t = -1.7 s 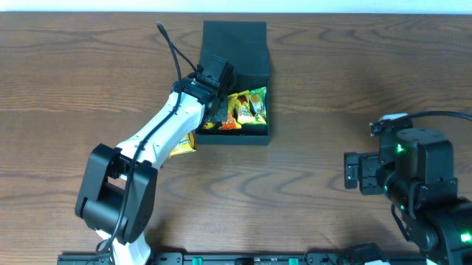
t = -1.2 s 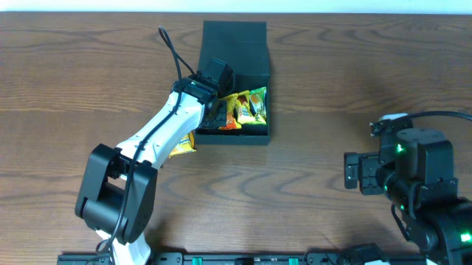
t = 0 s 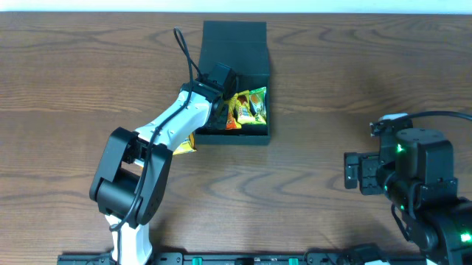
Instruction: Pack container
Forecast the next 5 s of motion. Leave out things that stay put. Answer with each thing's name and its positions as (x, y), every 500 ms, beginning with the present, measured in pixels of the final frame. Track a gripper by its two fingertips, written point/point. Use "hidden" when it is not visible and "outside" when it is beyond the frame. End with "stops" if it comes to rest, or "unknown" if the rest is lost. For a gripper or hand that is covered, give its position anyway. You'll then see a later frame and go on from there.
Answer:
small yellow snack packet: hidden (153, 155) (153, 155) hidden hidden hidden (153, 155) (152, 155) (152, 155) (153, 139) (155, 112)
robot's left gripper: (215, 115)/(215, 115) (219, 87)/(219, 87) (180, 93)/(181, 93) (147, 110)/(148, 110) (140, 146)/(154, 145) (144, 150)/(177, 148) (139, 150)/(171, 153) (139, 147)/(171, 148) (148, 150)/(170, 151) (153, 152)/(164, 153) (145, 121)/(156, 122)

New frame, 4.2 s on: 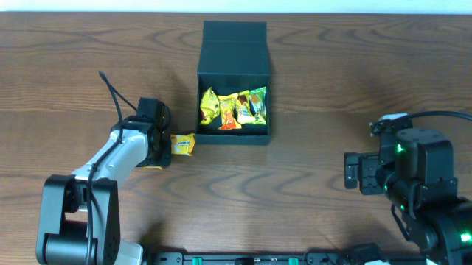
small yellow snack packet: (152, 155) (154, 129) (156, 102) hidden hidden hidden (212, 125) stops
robot's left gripper: (151, 151)/(167, 152) (150, 151)/(161, 152) (155, 97)/(165, 98) (206, 98)/(216, 100) (222, 116)/(231, 118) (213, 120)/(230, 122) (210, 117)/(233, 121) (210, 76)/(226, 83) (165, 84)/(174, 85) (162, 144)/(184, 144) (165, 140)/(193, 142)

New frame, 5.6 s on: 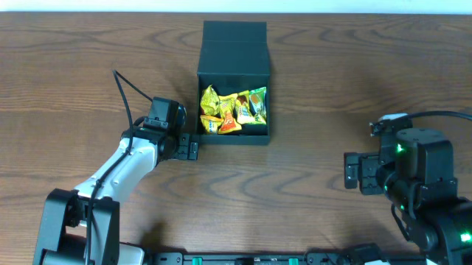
small yellow snack packet: hidden hidden hidden hidden (179, 100) hidden hidden hidden hidden hidden (250, 126)
robot's left gripper: (168, 137)/(200, 142) (168, 140)/(196, 145) (172, 142)/(191, 145) (167, 131)/(183, 133) (170, 96)/(188, 99) (219, 105)/(236, 113) (244, 119)/(259, 125) (243, 124)/(258, 126) (243, 124)/(258, 125) (245, 124)/(259, 125) (244, 125)/(262, 125)

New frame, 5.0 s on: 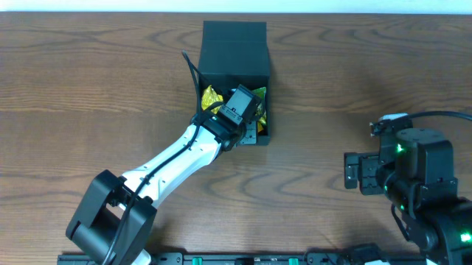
robot's left gripper: (244, 125)/(262, 125) (244, 125)/(265, 127) (246, 118)/(270, 123) (257, 121)/(257, 121) (254, 126)/(255, 126) (258, 127)/(259, 127) (258, 128)/(259, 128) (255, 106)/(256, 106) (228, 100)/(258, 108) (211, 80)/(249, 87) (183, 74)/(222, 75)

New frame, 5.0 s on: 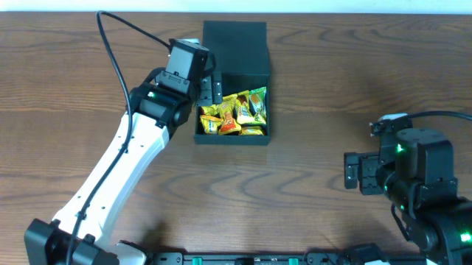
robot's left gripper: (183, 74)/(222, 75) (179, 79)/(218, 80) (175, 76)/(214, 78) (146, 70)/(186, 68) (144, 72)/(184, 70) (146, 65)/(187, 63) (146, 64)/(186, 63) (127, 33)/(169, 25) (121, 30)/(161, 20) (76, 39)/(115, 24) (93, 55)/(119, 35)
robot's right gripper: (347, 155)/(395, 151) (347, 155)/(395, 151) (347, 155)/(395, 151) (347, 155)/(395, 151) (347, 155)/(395, 151) (347, 155)/(395, 151) (347, 155)/(395, 151) (347, 155)/(395, 151) (343, 113)/(392, 112) (292, 40)/(318, 45) (284, 35)/(284, 35)

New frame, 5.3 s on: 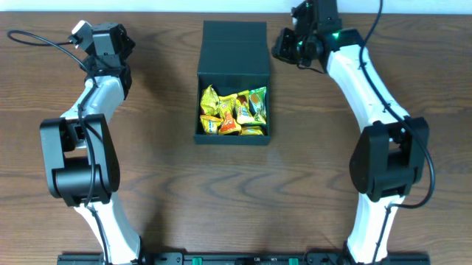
robot's left gripper: (92, 47)/(115, 24) (87, 43)/(109, 18) (66, 27)/outside (107, 21)/(129, 1) (167, 30)/(196, 25) (157, 28)/(187, 25) (150, 27)/(182, 25) (132, 27)/(164, 23) (129, 27)/(161, 23) (128, 23)/(161, 19) (128, 21)/(160, 18)
robot's right gripper: (274, 48)/(274, 48) (293, 42)/(293, 42) (297, 24)/(297, 24) (271, 80)/(271, 80) (259, 107)/(259, 107) (251, 133)/(251, 133) (241, 141)/(241, 141) (248, 134)/(248, 134) (248, 138)/(248, 138) stops

